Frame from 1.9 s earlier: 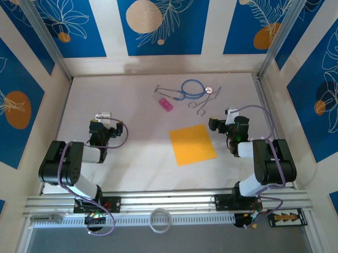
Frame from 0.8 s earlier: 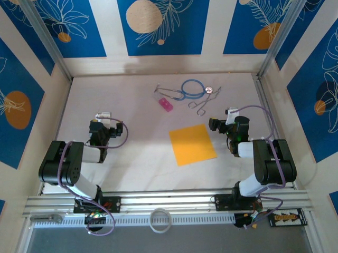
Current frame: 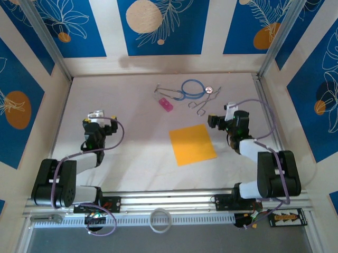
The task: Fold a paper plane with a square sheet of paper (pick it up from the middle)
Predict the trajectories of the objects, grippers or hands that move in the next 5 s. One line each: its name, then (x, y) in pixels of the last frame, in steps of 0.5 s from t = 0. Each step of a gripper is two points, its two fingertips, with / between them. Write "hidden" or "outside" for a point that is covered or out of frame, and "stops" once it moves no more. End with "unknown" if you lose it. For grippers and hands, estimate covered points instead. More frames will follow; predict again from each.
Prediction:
orange square paper sheet: (193, 144) (193, 144) (193, 144) (193, 144) (187, 144) (177, 149) (172, 151) (169, 151) (166, 151) stops
robot's left gripper: (92, 119)/(112, 117) (87, 117)/(106, 112) (104, 115)/(120, 110) (116, 130)/(129, 125) (116, 137)/(129, 132) (115, 137)/(128, 132) (121, 138)/(131, 134) (133, 148)/(144, 145) (158, 147)/(173, 147) (157, 151)/(173, 152) (157, 152)/(173, 153)
robot's right gripper: (212, 116)/(229, 114) (215, 118)/(231, 123) (208, 126)/(218, 135) (193, 133)/(204, 141) (187, 136)/(199, 143) (175, 142)/(187, 150) (168, 141)/(178, 151) (182, 128)/(193, 139) (200, 135)/(211, 148) (198, 134)/(208, 145) (197, 134)/(207, 145)

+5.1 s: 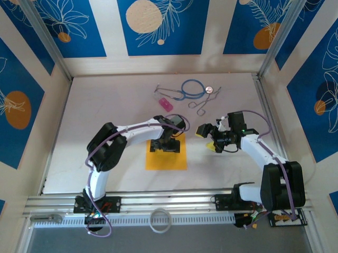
orange square paper sheet: (166, 151) (166, 151) (166, 151) (167, 150) (169, 150) (169, 144) (174, 134) (174, 140) (173, 145) (170, 145) (169, 146)
robot's left gripper: (157, 151)/(174, 152) (157, 152)/(173, 152) (157, 152)/(173, 152) (159, 151)/(170, 151) (163, 150)/(171, 149) (164, 144)/(170, 143) (168, 135)/(172, 132) (169, 142)/(172, 139) (166, 147)/(171, 144) (159, 148)/(167, 145) (157, 146)/(165, 145)
robot's right gripper: (196, 134)/(207, 145) (194, 137)/(204, 148) (194, 135)/(205, 146) (198, 131)/(208, 143) (202, 132)/(212, 143) (201, 135)/(219, 140) (195, 128)/(209, 135) (189, 130)/(200, 136) (182, 134)/(194, 138) (181, 135)/(194, 140) (181, 134)/(193, 141)

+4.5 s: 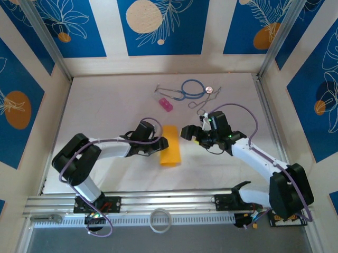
robot's right gripper: (181, 134)/(194, 140) (181, 134)/(193, 141) (181, 135)/(192, 142) (182, 136)/(192, 143) (182, 140)/(189, 145) (185, 141)/(190, 145) (187, 141)/(192, 145) (187, 141)/(192, 145) (186, 142)/(191, 146) (184, 146)/(186, 147) (176, 145)/(177, 145)

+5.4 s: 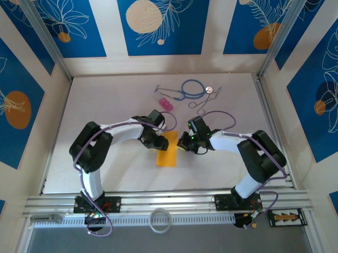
orange square paper sheet: (167, 149) (167, 149) (167, 149) (167, 149) (167, 149) (167, 149) (167, 149) (167, 149) (167, 149) (170, 149) (174, 148)
robot's right gripper: (179, 145)/(179, 145) (185, 143)/(185, 143) (181, 142)/(181, 142) (179, 144)/(179, 144) (183, 145)/(183, 145) (182, 144)/(182, 144) (173, 144)/(173, 144) (171, 147)/(171, 148) (170, 148)/(171, 148) (174, 148)/(174, 148) (177, 148)/(177, 148)

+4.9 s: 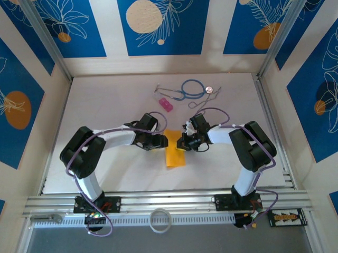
robot's right gripper: (177, 148)/(177, 148) (177, 148)/(177, 148) (177, 148)/(177, 148) (177, 147)/(177, 148) (177, 147)/(177, 148) (181, 144)/(182, 144) (193, 140)/(193, 140) (192, 140)/(193, 141) (191, 142)/(191, 143) (188, 142)/(189, 143) (184, 142)/(185, 142)

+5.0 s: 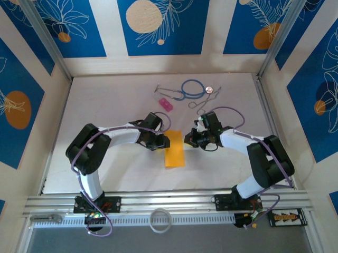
robot's left gripper: (162, 149)/(168, 147) (162, 149)/(168, 147) (162, 149)/(168, 147) (162, 144)/(167, 143) (173, 142)/(173, 142) (167, 150)/(167, 150) (171, 144)/(171, 144) (169, 153)/(169, 153) (169, 151)/(169, 151) (170, 157)/(170, 157) (167, 157)/(168, 157)
robot's right gripper: (184, 142)/(184, 142) (179, 144)/(179, 144) (178, 147)/(178, 147) stops

